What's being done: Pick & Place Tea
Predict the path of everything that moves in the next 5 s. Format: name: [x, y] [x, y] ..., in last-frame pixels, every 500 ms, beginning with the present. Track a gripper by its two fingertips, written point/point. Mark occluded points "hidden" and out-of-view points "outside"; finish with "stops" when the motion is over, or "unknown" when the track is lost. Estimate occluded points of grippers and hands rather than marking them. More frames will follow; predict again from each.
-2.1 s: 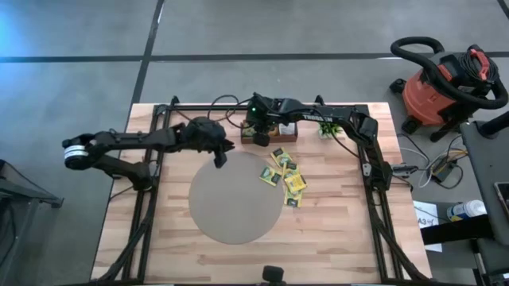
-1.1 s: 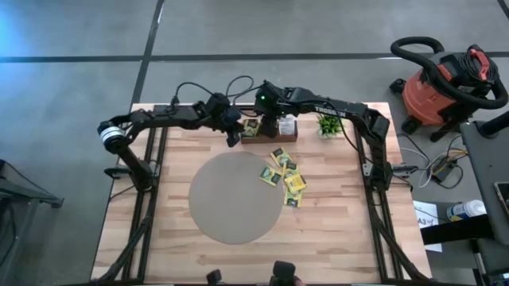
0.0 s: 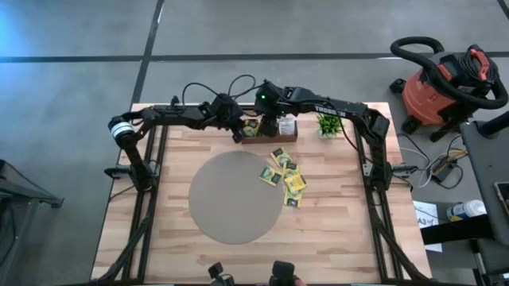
robot's right gripper: [263, 119]/[265, 113] [263, 119]/[265, 113] [264, 119]/[265, 113] [264, 119]/[265, 113] [255, 119]/[254, 114] [252, 118]/[252, 112] [253, 120]/[252, 114] stops

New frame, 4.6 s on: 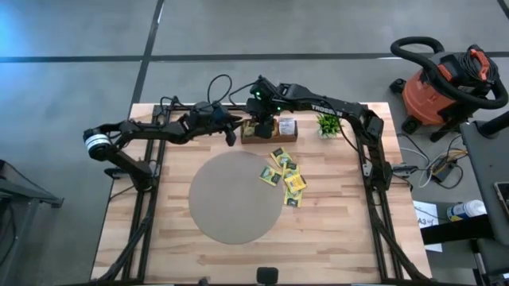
robot's left gripper: [241, 119]/[243, 122] [242, 120]/[243, 122] [245, 133]/[245, 135] [249, 149]/[249, 151] [264, 174]/[263, 176] [285, 177]/[285, 180] [286, 181]/[286, 183] stops
robot's right gripper: [253, 120]/[253, 120] [256, 120]/[256, 120] [284, 151]/[284, 151] [295, 183]/[295, 183] [298, 189]/[303, 187] [307, 181]/[312, 181] [304, 183]/[309, 183] [302, 185]/[308, 184] [297, 186]/[301, 186] [298, 186]/[301, 185] [293, 180]/[296, 179]

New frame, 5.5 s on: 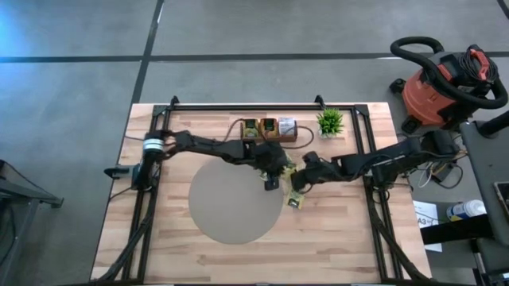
yellow tea bag: [289, 172] [279, 144] [272, 138] [267, 135] [266, 134] [266, 136] [264, 142] [256, 141] [250, 136] stops
robot's left gripper: [283, 171]/[284, 174] [271, 155]/[271, 158] [270, 145]/[272, 150] [264, 142]/[268, 149] [262, 135]/[265, 140] [264, 137]/[264, 138] [261, 139]/[261, 140] [254, 144]/[254, 144] [246, 138]/[246, 138] stops
robot's right gripper: [293, 177]/[294, 177] [282, 148]/[282, 148] [273, 145]/[273, 145] [270, 137]/[270, 137] [268, 137]/[268, 137] [269, 137]/[269, 137] [267, 135]/[271, 136] [273, 150]/[276, 141] [260, 138]/[262, 127] [252, 135]/[253, 125] [250, 134]/[250, 129]

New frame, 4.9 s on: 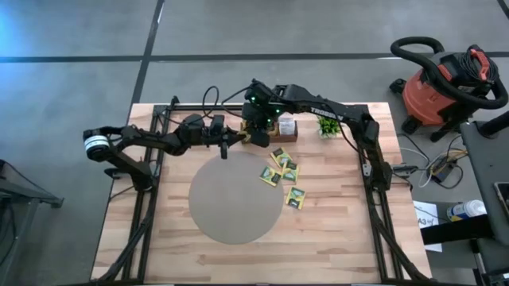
yellow tea bag: [247, 136] [248, 132] [250, 127] stops
robot's left gripper: [245, 134]/[246, 135] [245, 131]/[245, 132] [237, 136]/[240, 141] [242, 125]/[246, 131] [246, 127]/[250, 132] [237, 110]/[243, 115] [244, 120]/[250, 126] [229, 116]/[235, 123] [215, 119]/[221, 125] stops
robot's right gripper: [249, 135]/[250, 128] [250, 130]/[250, 130] [258, 126]/[258, 126] [253, 131]/[253, 131] [254, 125]/[254, 125] [258, 133]/[258, 133] [255, 131]/[255, 131] [255, 125]/[255, 125] [253, 129]/[253, 129] stops

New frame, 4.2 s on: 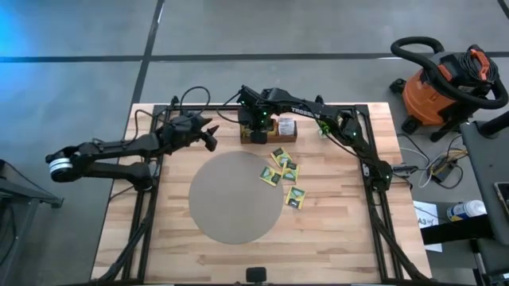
robot's left gripper: [212, 119]/[218, 125] [212, 120]/[218, 126] [212, 120]/[218, 126] [212, 121]/[218, 126] [216, 126]/[222, 131] [235, 148]/[236, 155] [258, 168]/[257, 177] [265, 170]/[262, 179] [265, 176]/[262, 184] stops
robot's right gripper: [251, 129]/[251, 129] [252, 131]/[252, 131] [251, 131]/[251, 128] [253, 109]/[254, 104] [251, 129]/[252, 128] [281, 172]/[282, 171] [277, 183]/[280, 182] [273, 184]/[279, 185] [273, 180]/[279, 182] [272, 174]/[278, 175] [273, 178]/[278, 178]

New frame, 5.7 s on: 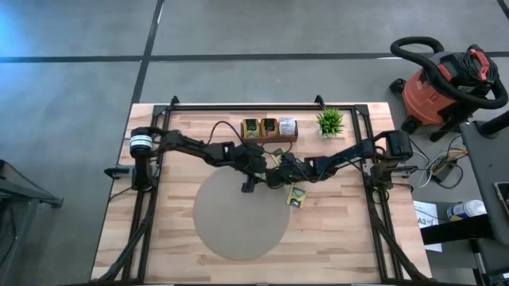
yellow-green tea bag: [263, 174] [261, 174] [266, 170] [268, 169] [268, 169] [268, 170] [269, 170] [268, 170] [256, 142] [254, 131] [252, 128]
robot's left gripper: [268, 173]/[266, 182] [255, 169]/[255, 178] [243, 156]/[245, 165] [229, 155]/[233, 162] [258, 173]/[259, 180] [262, 174]/[263, 182] [262, 175]/[263, 182] [262, 174]/[263, 181] [248, 152]/[252, 160] [230, 144]/[235, 150] [227, 143]/[232, 149]
robot's right gripper: [272, 177]/[273, 177] [271, 175]/[271, 175] [272, 164]/[272, 164] [271, 140]/[271, 140] [279, 160]/[279, 160] [277, 164]/[280, 161] [273, 165]/[278, 162] [270, 167]/[271, 165] [259, 149]/[259, 149] [254, 123]/[254, 123] [250, 127]/[250, 127]

